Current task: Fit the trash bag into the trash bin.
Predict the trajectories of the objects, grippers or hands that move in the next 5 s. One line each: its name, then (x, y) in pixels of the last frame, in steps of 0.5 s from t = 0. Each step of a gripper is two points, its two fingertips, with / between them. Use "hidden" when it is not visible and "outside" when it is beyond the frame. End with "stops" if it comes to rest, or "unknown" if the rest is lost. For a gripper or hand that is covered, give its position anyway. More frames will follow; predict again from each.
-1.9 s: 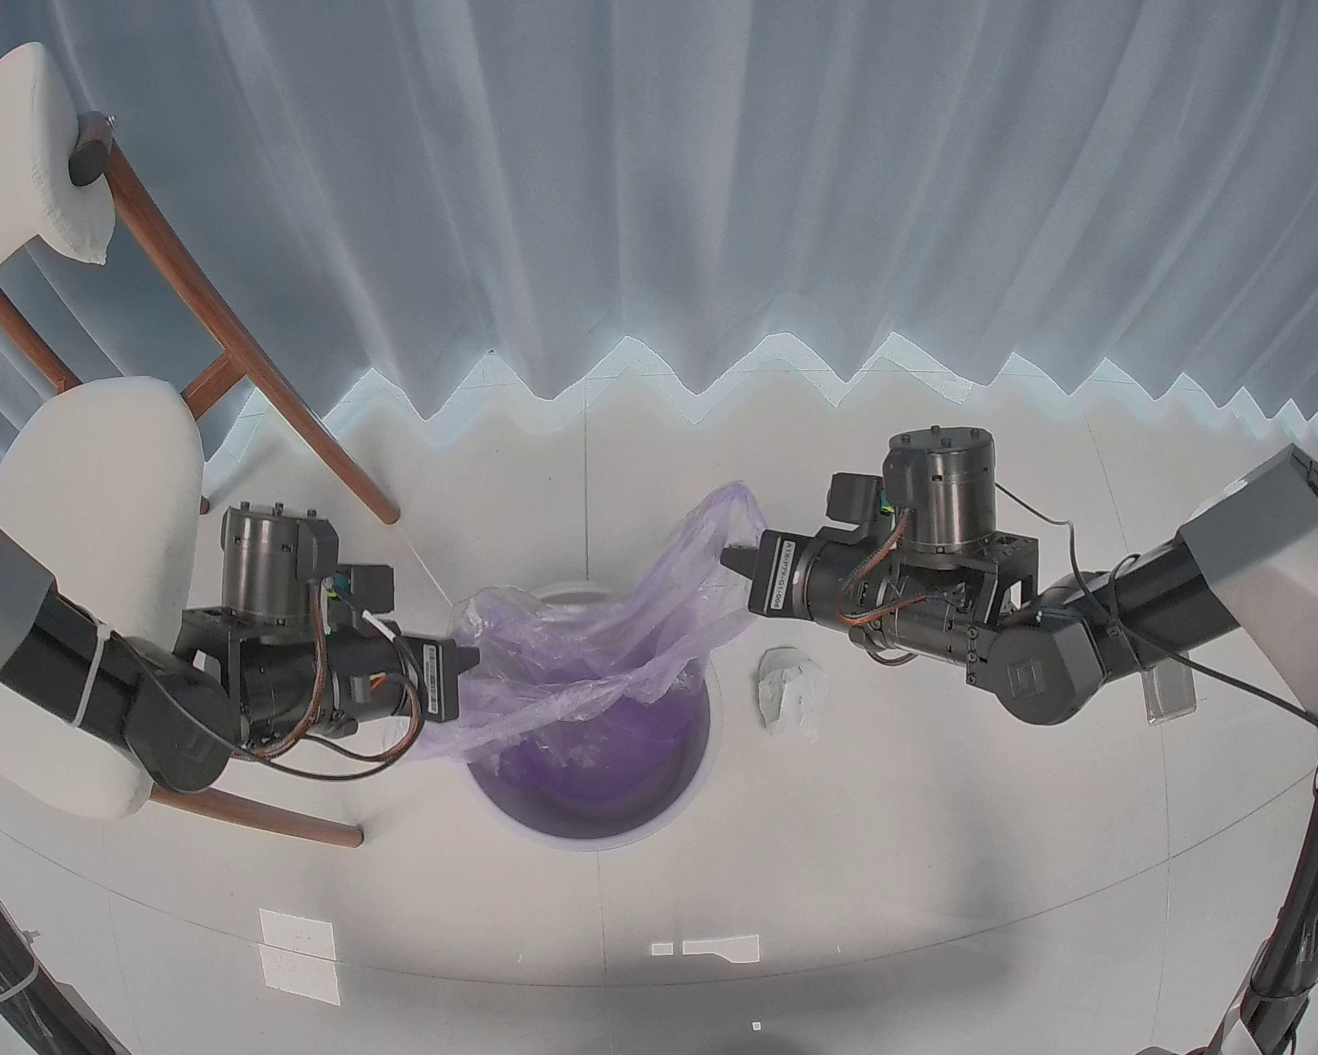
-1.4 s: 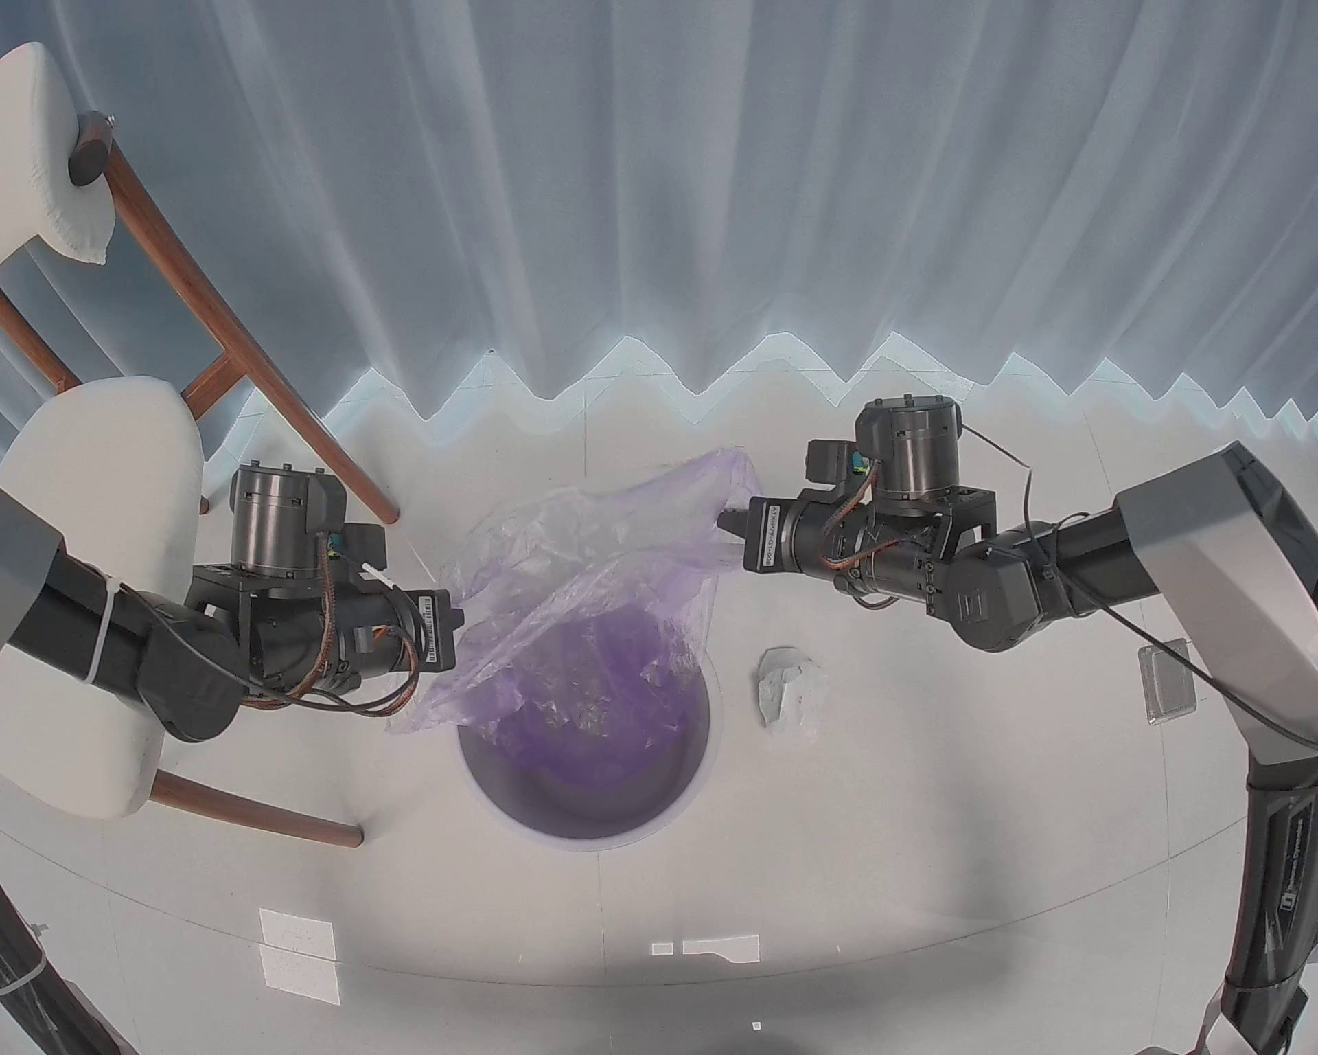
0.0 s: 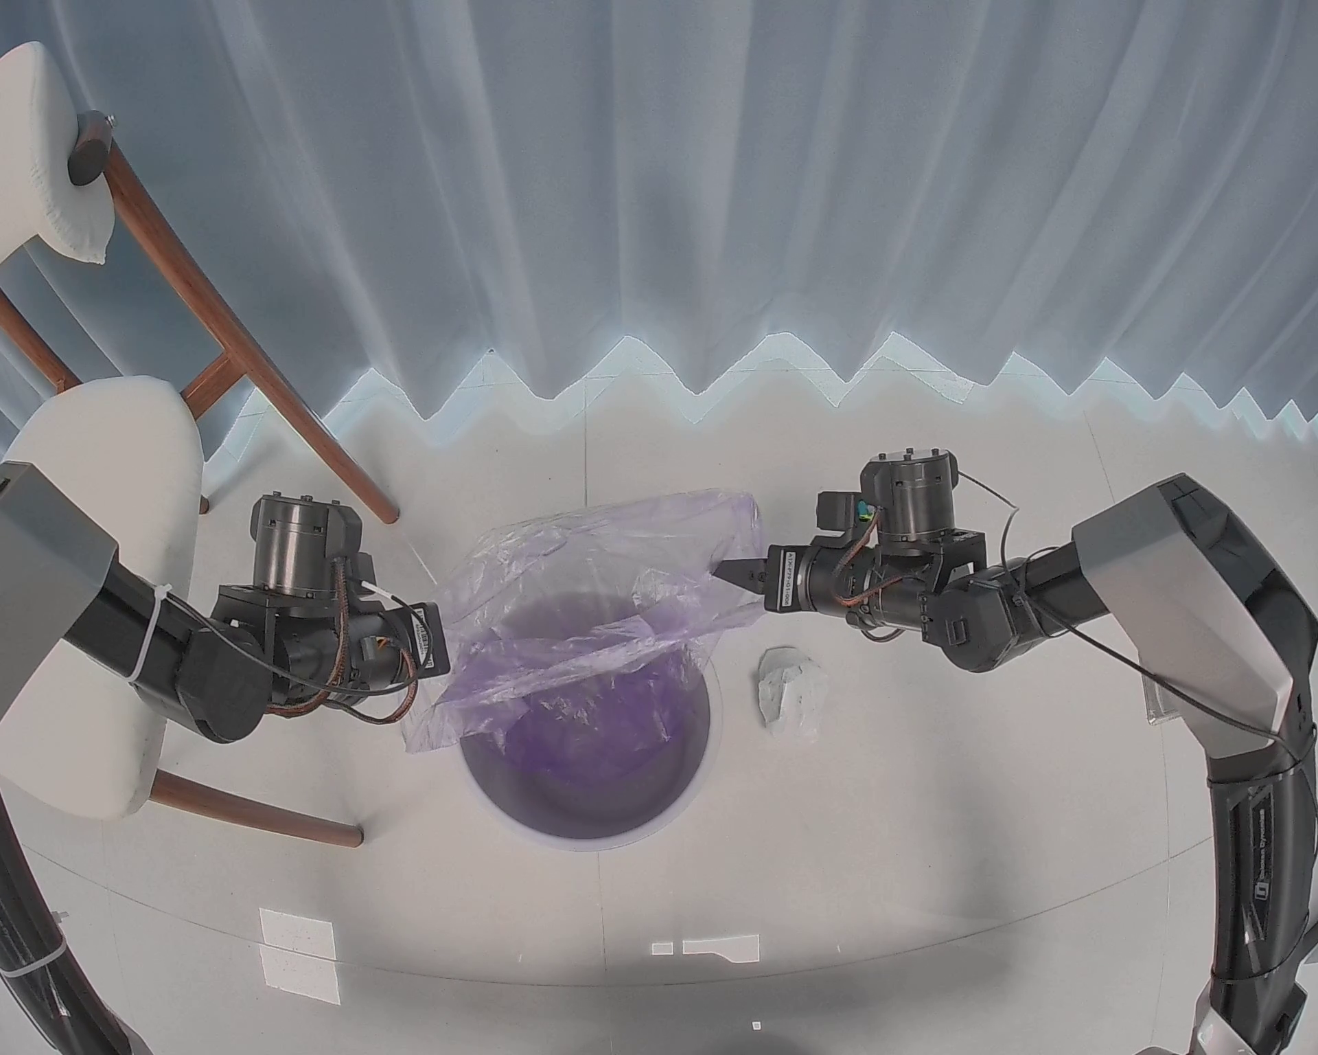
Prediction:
purple translucent trash bag: (587, 633) (598, 653) (602, 668) (606, 664) (611, 657) (617, 649) (607, 650) (600, 650) (597, 658) (593, 681) (582, 729)
robot's left gripper: (437, 645)/(442, 644) (434, 614)/(439, 613) (431, 577)/(435, 575) (435, 550)/(438, 546) (442, 597)/(446, 592) (439, 558)/(442, 553) (451, 571)/(454, 566) (452, 567)/(455, 563) (446, 562)/(449, 557) (425, 588)/(429, 584) (401, 656)/(406, 654)
robot's right gripper: (716, 574)/(768, 572) (771, 602)/(847, 619) (805, 577)/(885, 601) (772, 591)/(858, 612) (774, 570)/(860, 597) (712, 551)/(811, 589) (615, 652)/(719, 731) (614, 589)/(702, 681) (636, 613)/(665, 642) (658, 725)/(663, 729) (572, 866)/(578, 869)

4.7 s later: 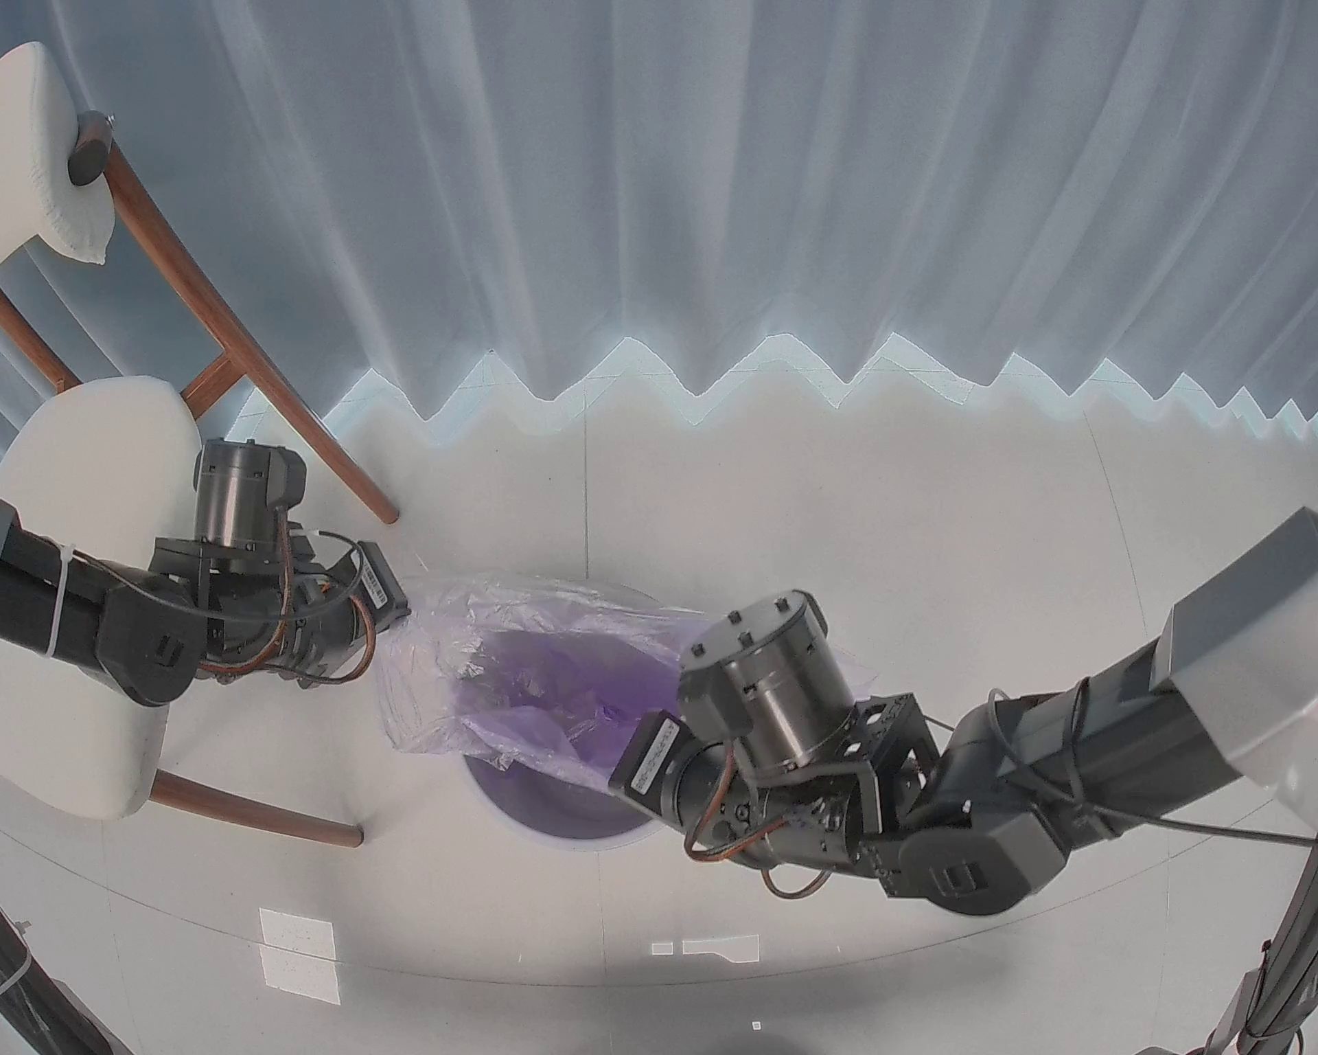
purple translucent trash bag: (591, 690) (577, 754) (560, 783) (564, 781) (571, 757) (579, 752) (581, 746) (575, 756) (575, 758) (580, 783) (586, 807)
round gray trash bin: (585, 715) (585, 715) (585, 715) (585, 715) (585, 715) (585, 715) (585, 715) (585, 715) (585, 715) (584, 730) (583, 745)
robot's left gripper: (404, 618)/(408, 614) (402, 670)/(407, 669) (393, 677)/(397, 675) (401, 688)/(405, 687) (394, 657)/(398, 656) (406, 672)/(426, 663) (364, 669)/(444, 632) (345, 656)/(426, 619) (414, 710)/(498, 691) (498, 690)/(581, 662) (516, 677)/(598, 651)
robot's right gripper: (622, 785)/(628, 788) (536, 910)/(543, 912) (552, 947)/(559, 948) (589, 947)/(595, 947) (627, 923)/(632, 923) (628, 918)/(656, 921) (585, 910)/(697, 920) (606, 890)/(724, 903) (640, 813)/(753, 839) (660, 839)/(775, 853) (657, 858)/(773, 868)

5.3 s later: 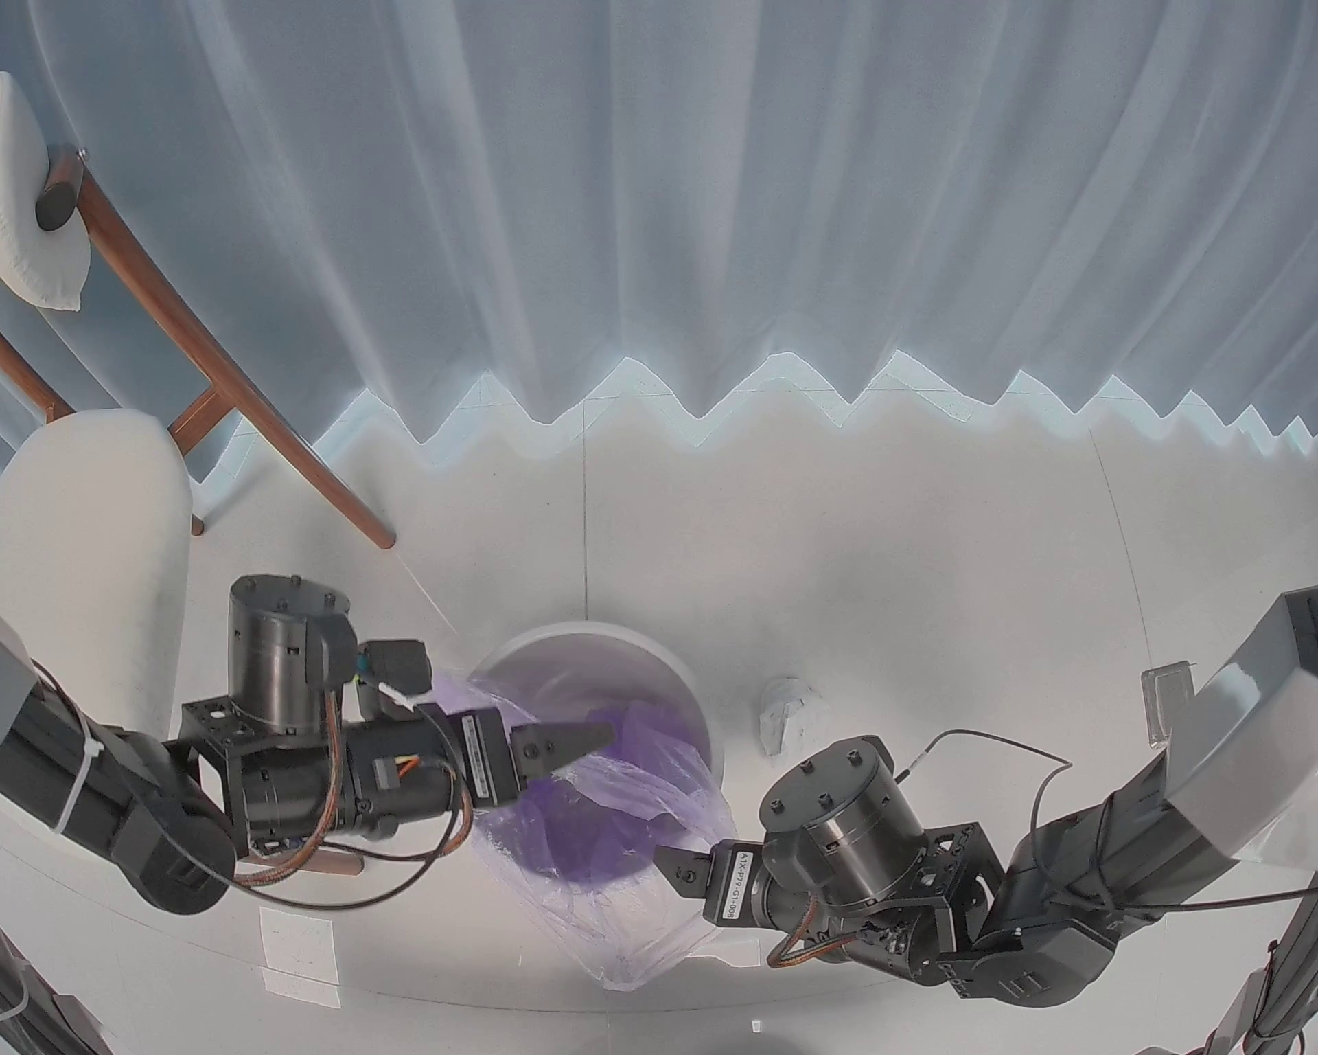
purple translucent trash bag: (589, 822) (593, 827) (596, 832) (592, 821) (579, 774) (574, 760) (571, 754) (573, 742) (577, 736) stops
robot's left gripper: (519, 752)/(611, 736) (528, 796)/(623, 786) (588, 782)/(674, 744) (631, 743)/(636, 741) (636, 653)/(640, 651) (619, 610)/(623, 607) (599, 612)/(602, 609) (592, 573)/(595, 570) (579, 573)/(582, 569) (569, 568)/(572, 564) (559, 588)/(561, 583)
robot's right gripper: (662, 862)/(778, 870) (737, 882)/(744, 882) (734, 905)/(741, 905) (734, 880)/(741, 879) (759, 720)/(764, 720) (755, 677)/(760, 677) (724, 648)/(729, 648) (690, 613)/(746, 611) (714, 714)/(795, 692) (754, 765)/(833, 739) (758, 772)/(838, 749)

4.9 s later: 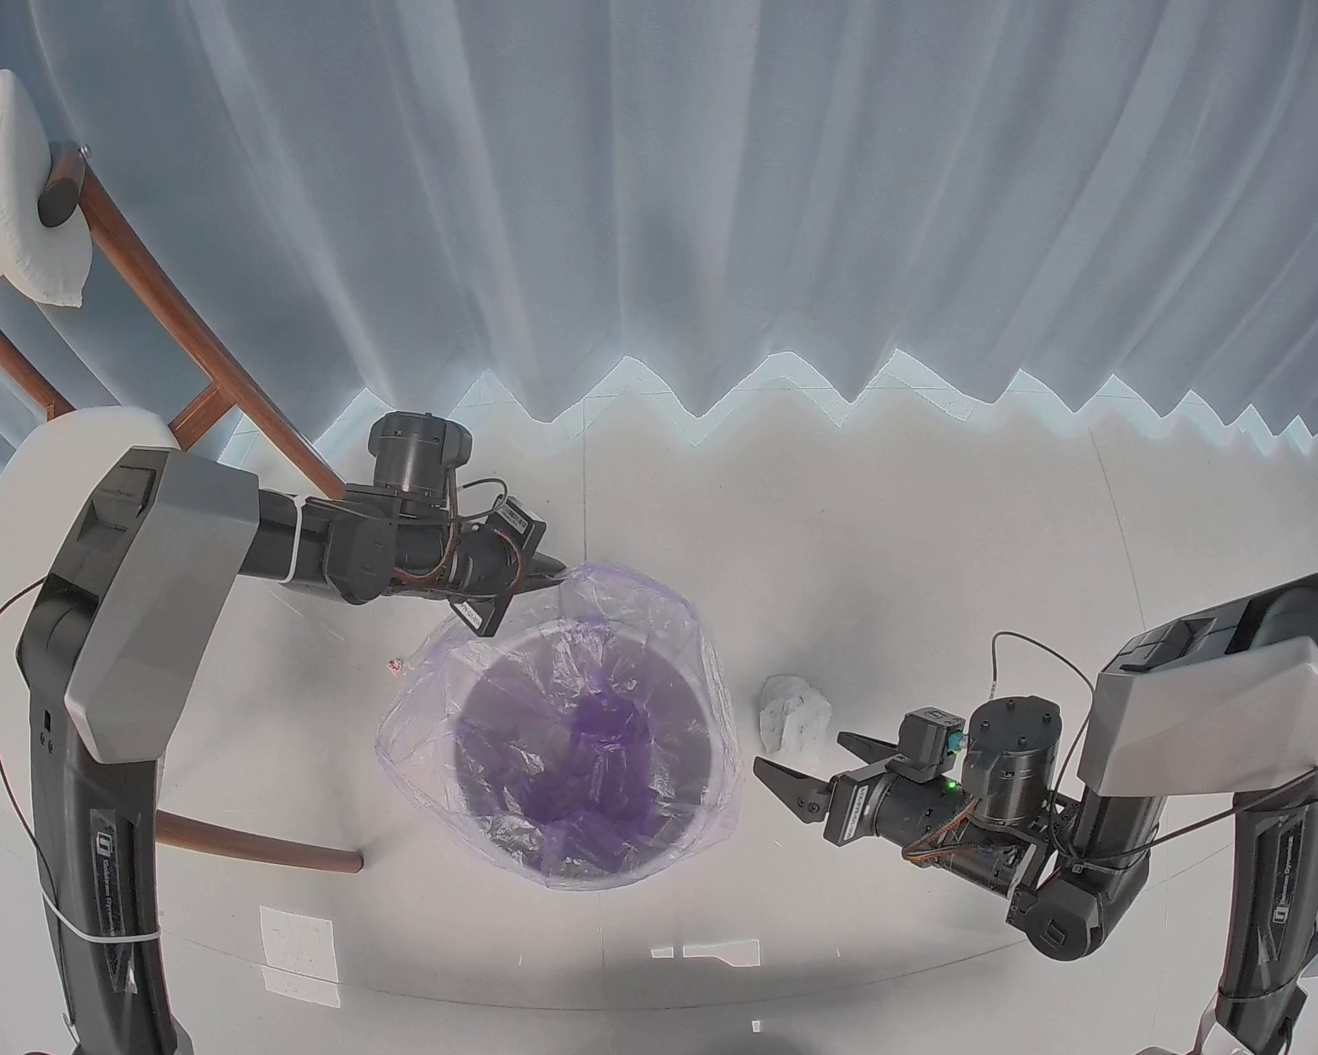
purple translucent trash bag: (566, 734) (568, 734) (573, 732) (575, 734) (573, 738) (573, 740) (573, 738) (574, 737) (575, 736) (575, 712) (575, 670)
round gray trash bin: (583, 754) (583, 754) (583, 754) (583, 754) (583, 754) (583, 754) (583, 754) (583, 754) (583, 754) (584, 728) (585, 682)
robot's left gripper: (561, 579)/(564, 575) (560, 585)/(562, 580) (566, 578)/(567, 573) (563, 581)/(564, 576) (558, 588)/(560, 583) (557, 585)/(559, 580) (533, 619)/(562, 521) (482, 591)/(516, 486) (422, 713)/(482, 616) (387, 737)/(441, 645) (376, 737)/(431, 650)
robot's right gripper: (759, 772)/(839, 749) (744, 751)/(824, 730) (697, 714)/(777, 695) (731, 710)/(735, 709) (741, 720)/(745, 719) (735, 728)/(753, 725) (729, 725)/(803, 714) (734, 721)/(809, 709) (732, 717)/(807, 706) (732, 710)/(809, 700) (730, 700)/(809, 691)

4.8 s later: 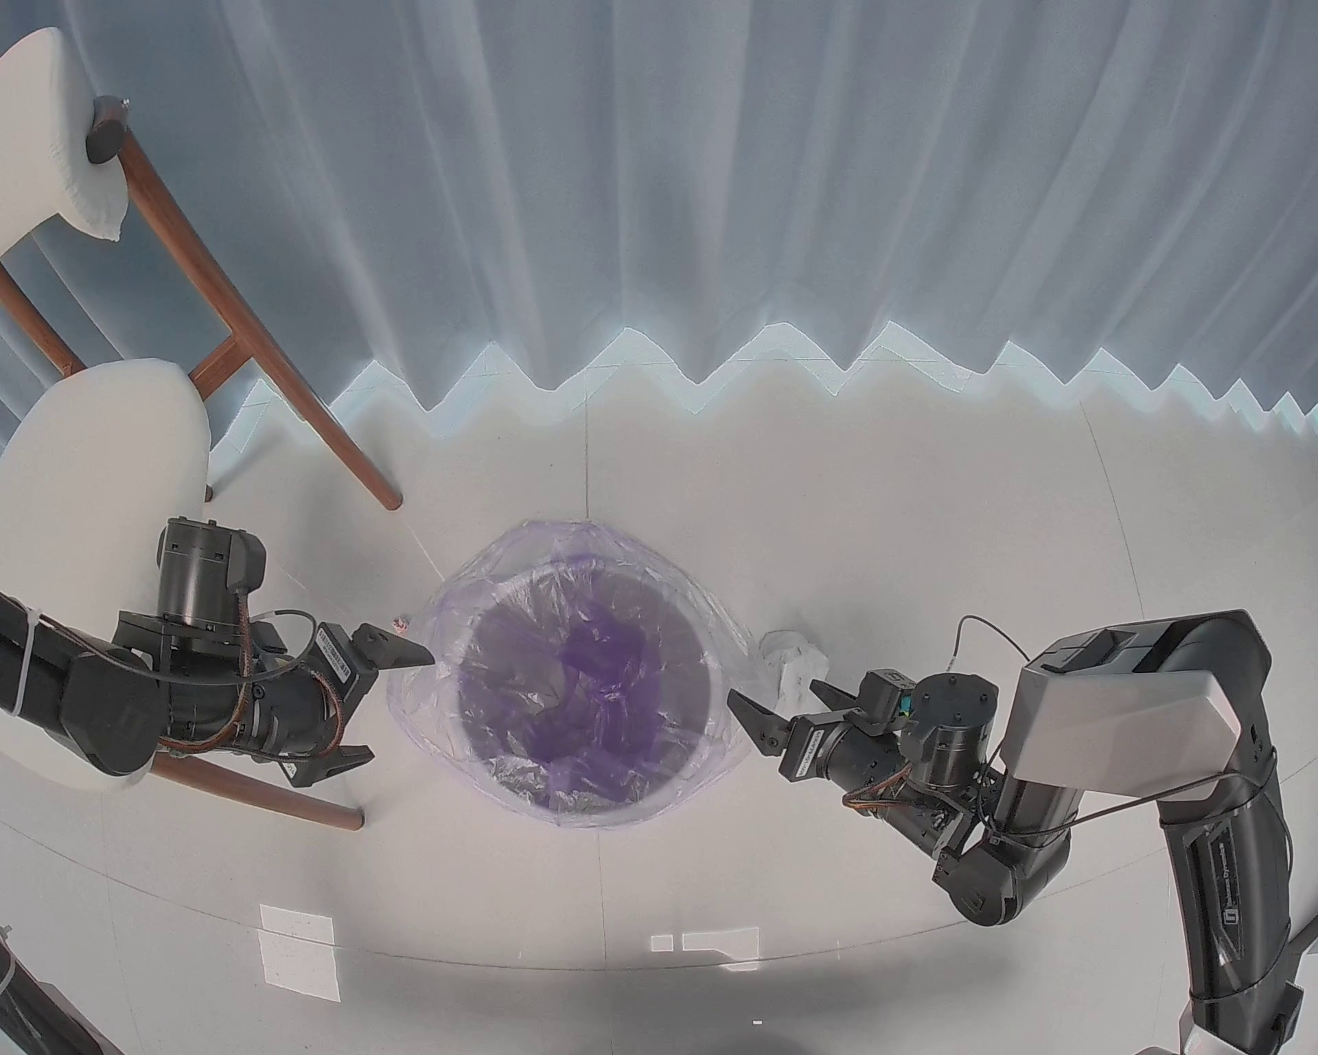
robot's left gripper: (374, 753)/(431, 664) (383, 680)/(429, 597) (370, 720)/(412, 643) (399, 677)/(431, 597) (416, 662)/(447, 585) (436, 640)/(441, 631) (444, 663)/(446, 660) (450, 682)/(452, 679) (448, 684)/(450, 681) stops
robot's right gripper: (733, 701)/(811, 693) (728, 699)/(807, 690) (724, 702)/(804, 693) (722, 703)/(803, 694) (713, 707)/(795, 697) (701, 713)/(784, 702) (700, 718)/(784, 706) (765, 681)/(842, 689) (763, 678)/(835, 691) (777, 708)/(782, 708) (763, 715)/(768, 715)

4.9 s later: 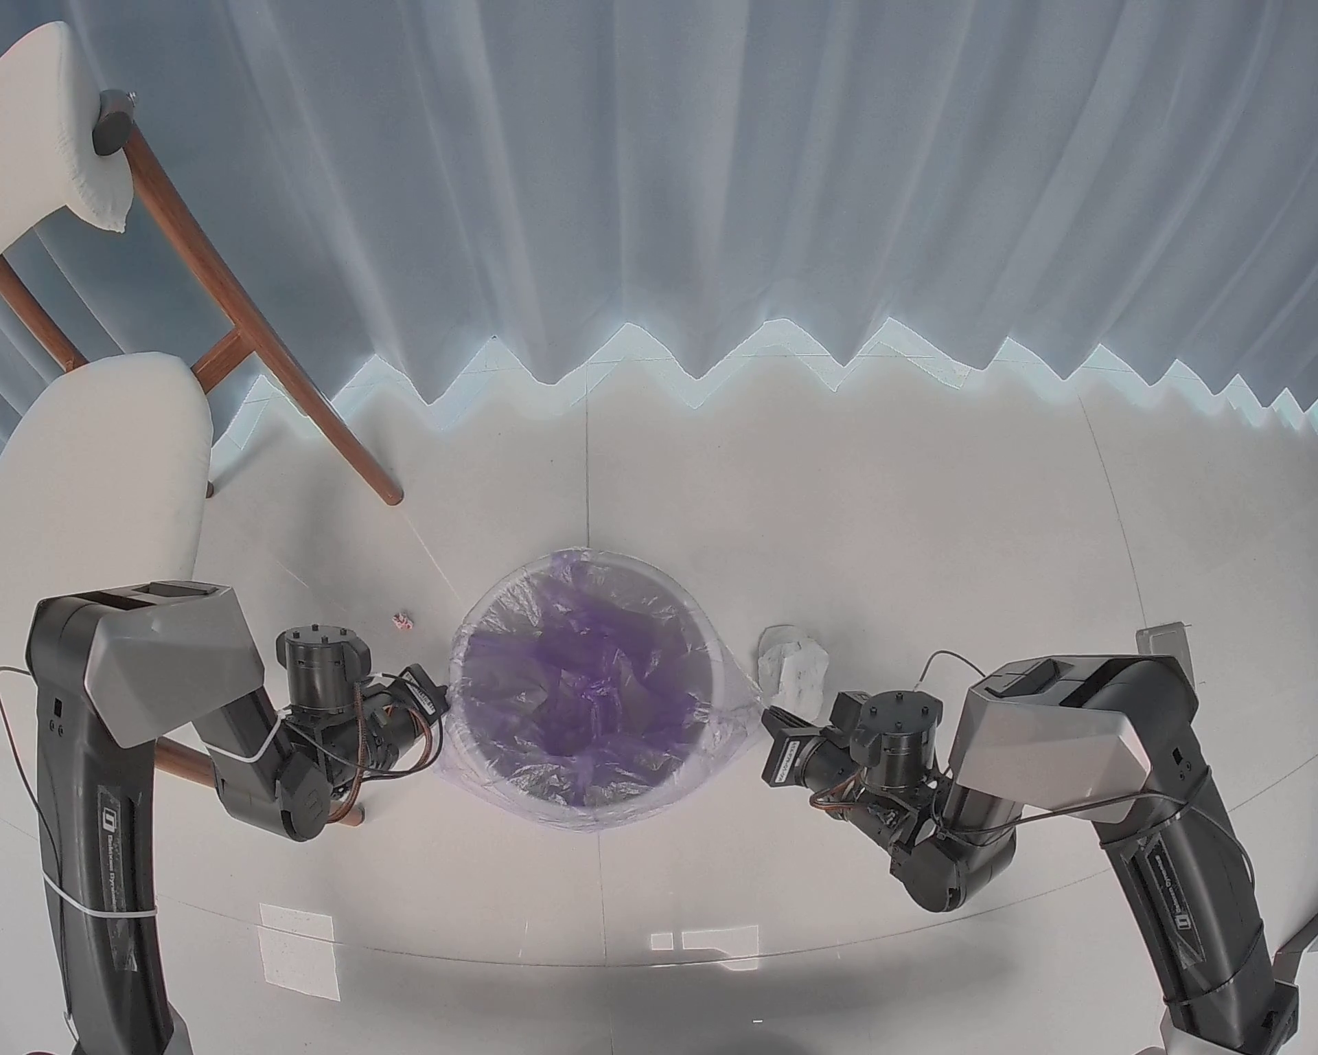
purple translucent trash bag: (593, 690) (593, 686) (593, 690) (595, 690) (595, 690) (596, 663) (597, 636) (597, 629) (597, 627) (597, 612) (597, 593)
round gray trash bin: (585, 680) (585, 680) (585, 680) (585, 680) (585, 680) (586, 655) (587, 630) (587, 625) (587, 623) (586, 608) (585, 589)
robot's left gripper: (445, 697)/(448, 694) (441, 698)/(444, 696) (448, 720)/(461, 711) (388, 746)/(448, 699) (296, 703)/(346, 640) (390, 831)/(426, 764) (426, 877)/(482, 823) (489, 846)/(554, 803) (529, 827)/(594, 786) (542, 798)/(605, 752) (540, 770)/(599, 722)
robot's right gripper: (765, 720)/(769, 720) (769, 711)/(774, 711) (750, 709)/(797, 707) (763, 727)/(842, 724) (851, 746)/(932, 747) (932, 750)/(1008, 759) (946, 736)/(1019, 747) (945, 733)/(1018, 745) (947, 734)/(1020, 745) (952, 729)/(1025, 742) (957, 724)/(1029, 737)

